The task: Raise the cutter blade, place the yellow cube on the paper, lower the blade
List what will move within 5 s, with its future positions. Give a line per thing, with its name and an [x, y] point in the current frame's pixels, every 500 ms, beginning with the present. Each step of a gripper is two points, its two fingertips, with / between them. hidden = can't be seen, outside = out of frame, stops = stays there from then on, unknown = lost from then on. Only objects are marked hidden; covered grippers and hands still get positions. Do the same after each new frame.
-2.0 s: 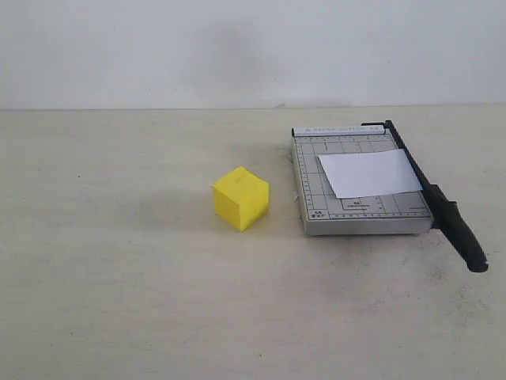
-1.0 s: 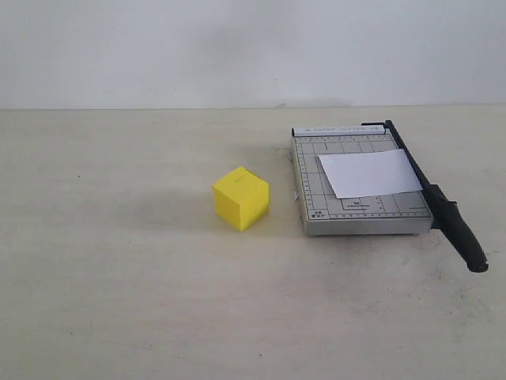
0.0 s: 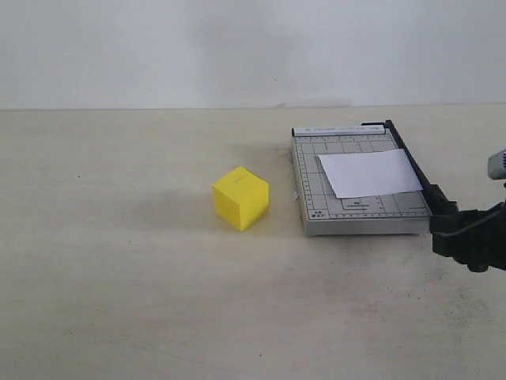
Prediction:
black cutter blade arm: [443, 206] [443, 206] [443, 206] [443, 206] [443, 205] [444, 196] [449, 165] [451, 153] stops
robot's right gripper: [454, 209]/[496, 209] [453, 179]/[492, 150] outside [490, 200]/outside [455, 225]/[499, 227] [477, 214]/[494, 215] [504, 152]/outside [504, 155]/outside [502, 173]/outside outside outside

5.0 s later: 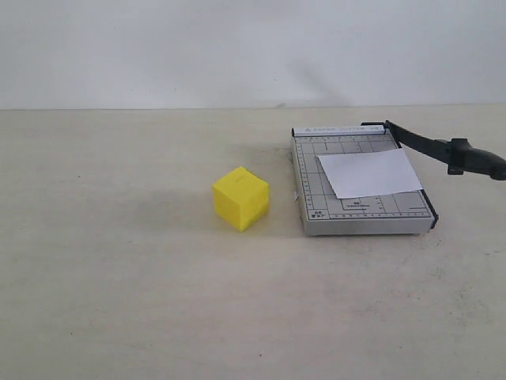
white paper sheet: [370, 173] [370, 173] [370, 173] [370, 173] [370, 173] [370, 173] [370, 173] [390, 174] [395, 174] stops
robot's left gripper: outside outside outside [211, 57]/[214, 60] [342, 183]/[346, 184] [392, 168]/[395, 170] [349, 170]/[352, 171] [376, 175]/[378, 176] [397, 105]/[400, 106] [358, 108]/[361, 109] [205, 113]/[243, 141]

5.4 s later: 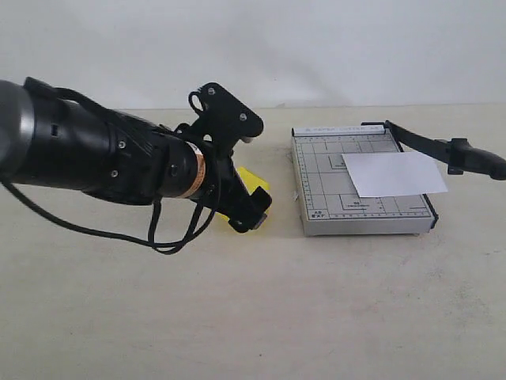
yellow cube: [241, 198] [237, 197] [240, 179] [272, 93] [390, 163] [436, 181] [475, 179] [448, 201] hidden [373, 157] [376, 155]
robot's left gripper: [213, 157]/[263, 204] [226, 166]/[272, 202] [226, 170]/[257, 192] [270, 72]/[306, 100] [412, 99]/[459, 120] [432, 153]/[471, 169] [500, 134]/outside [460, 194]/[500, 222] [295, 66]/[329, 102] [370, 120]/[411, 149] [366, 127]/[405, 150]

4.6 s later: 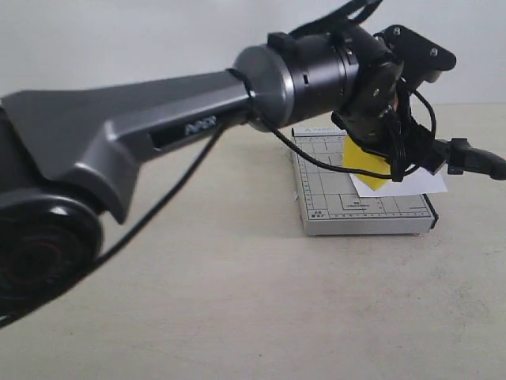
robot's left gripper: [372, 129]/[412, 158] [367, 128]/[405, 151] [372, 141]/[410, 163] [374, 129]/[424, 156] [377, 73]/[418, 92] [446, 64]/[449, 66] [276, 78]/[279, 80] outside outside outside outside

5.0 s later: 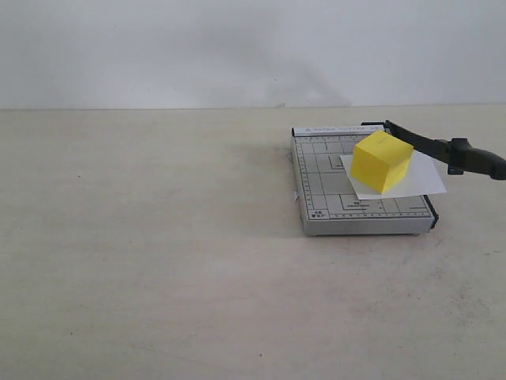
black cutter blade arm: [451, 153] [451, 153] [451, 153] [451, 153] [451, 153] [451, 153] [450, 160] [446, 192] [444, 204] stops
robot's right gripper: outside outside outside [486, 129]/outside [483, 121]/outside [492, 145]/outside [490, 148]/outside [470, 222]/[488, 224] [469, 224]/[487, 225] [471, 249]/outside outside

